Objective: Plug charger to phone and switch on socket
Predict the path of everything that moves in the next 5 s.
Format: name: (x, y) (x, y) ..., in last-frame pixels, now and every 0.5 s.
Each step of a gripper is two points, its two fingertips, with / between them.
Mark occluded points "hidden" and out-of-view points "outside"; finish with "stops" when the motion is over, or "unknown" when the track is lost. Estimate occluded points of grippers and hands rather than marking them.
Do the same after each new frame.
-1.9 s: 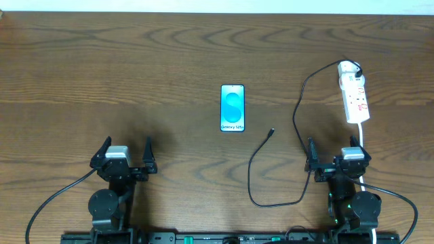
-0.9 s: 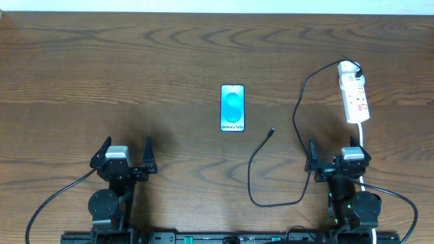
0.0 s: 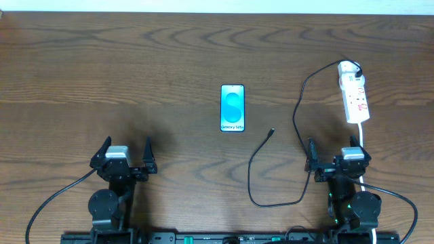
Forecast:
robot's left gripper: (112, 139)/(148, 139) (112, 139)/(148, 139) (112, 139)/(148, 139) (110, 137)/(146, 135) (99, 128)/(139, 127) (133, 112)/(166, 110) (129, 121)/(167, 118) (152, 118)/(187, 114) (158, 118)/(196, 115) (167, 103)/(203, 102) (167, 102)/(204, 100)

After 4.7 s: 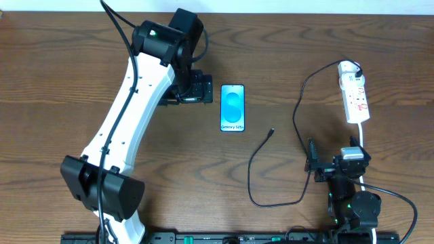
robot's left gripper: (167, 102)/(204, 101) (168, 101)/(204, 99) (169, 98)/(205, 96) (171, 102)/(207, 99) (187, 114)/(220, 113) (188, 120)/(221, 119) (189, 124)/(222, 123) (189, 124)/(222, 124) (191, 124)/(224, 123) (201, 125)/(234, 125) (202, 124)/(235, 123)

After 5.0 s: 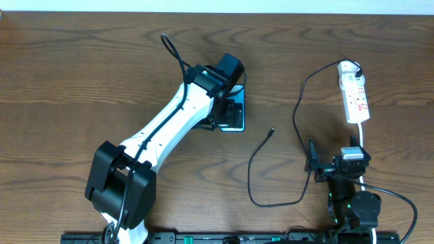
robot's left gripper: (202, 124)/(235, 123) (205, 121)/(237, 118) (205, 121)/(237, 118) (205, 121)/(237, 118) (205, 121)/(237, 118) (198, 103)/(233, 99) (209, 84)/(241, 83) (213, 100)/(243, 100) (217, 105)/(246, 106) (218, 109)/(247, 110) (219, 109)/(248, 109)

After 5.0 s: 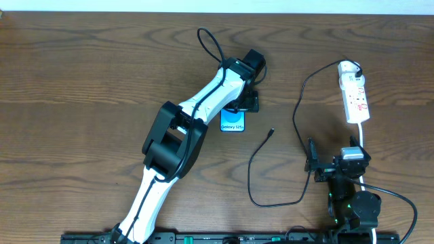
blue Galaxy smartphone: (233, 108) (232, 108) (232, 109) (231, 110) (238, 105) (247, 92) (238, 77) (234, 68) (230, 60) stops
robot's left gripper: (219, 109)/(248, 109) (220, 110)/(246, 110) (221, 110)/(244, 110) (220, 111)/(243, 111) (228, 108)/(251, 105) (243, 99)/(259, 83) (232, 88)/(242, 63) (233, 80)/(240, 54) (227, 71)/(232, 45) stops
robot's right gripper: (311, 140)/(348, 136) (311, 140)/(348, 136) (311, 140)/(348, 136) (311, 140)/(348, 136) (311, 140)/(349, 136) (311, 140)/(348, 136) (311, 140)/(348, 136) (311, 140)/(348, 136) (311, 140)/(348, 136) (316, 139)/(355, 137) (285, 154)/(313, 135)

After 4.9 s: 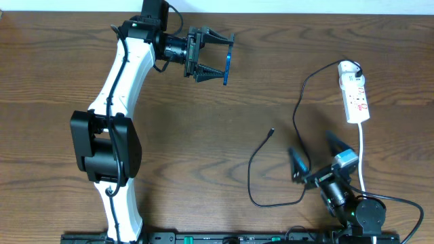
robot's right gripper: (288, 149)/(320, 133) (289, 157)/(315, 132) (271, 126)/(284, 105) (233, 104)/(272, 98) (219, 74)/(261, 72) (216, 73)/(256, 73) (223, 72)/(244, 73) (223, 68)/(238, 69) (223, 65)/(237, 66) (224, 64)/(234, 65) (229, 63)/(229, 63)

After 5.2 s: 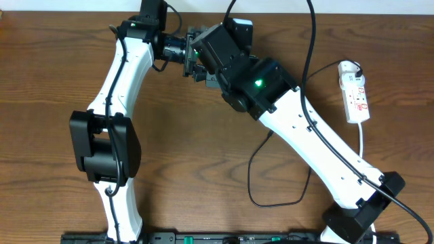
robot's left gripper: (226, 71)/(231, 44) (225, 75)/(232, 39) (225, 75)/(232, 39) (226, 73)/(231, 41) (227, 69)/(231, 44) (228, 64)/(230, 49) (228, 63)/(230, 51) (228, 62)/(230, 52) (229, 57)/(229, 56) stops
robot's right gripper: (229, 63)/(229, 63) (230, 59)/(230, 59) (247, 65)/(247, 65) (247, 65)/(247, 65) (237, 64)/(237, 64) (234, 59)/(234, 59) (231, 61)/(231, 61) (231, 60)/(231, 60) (231, 58)/(231, 60) (233, 37)/(237, 72) (280, 35)/(296, 73)

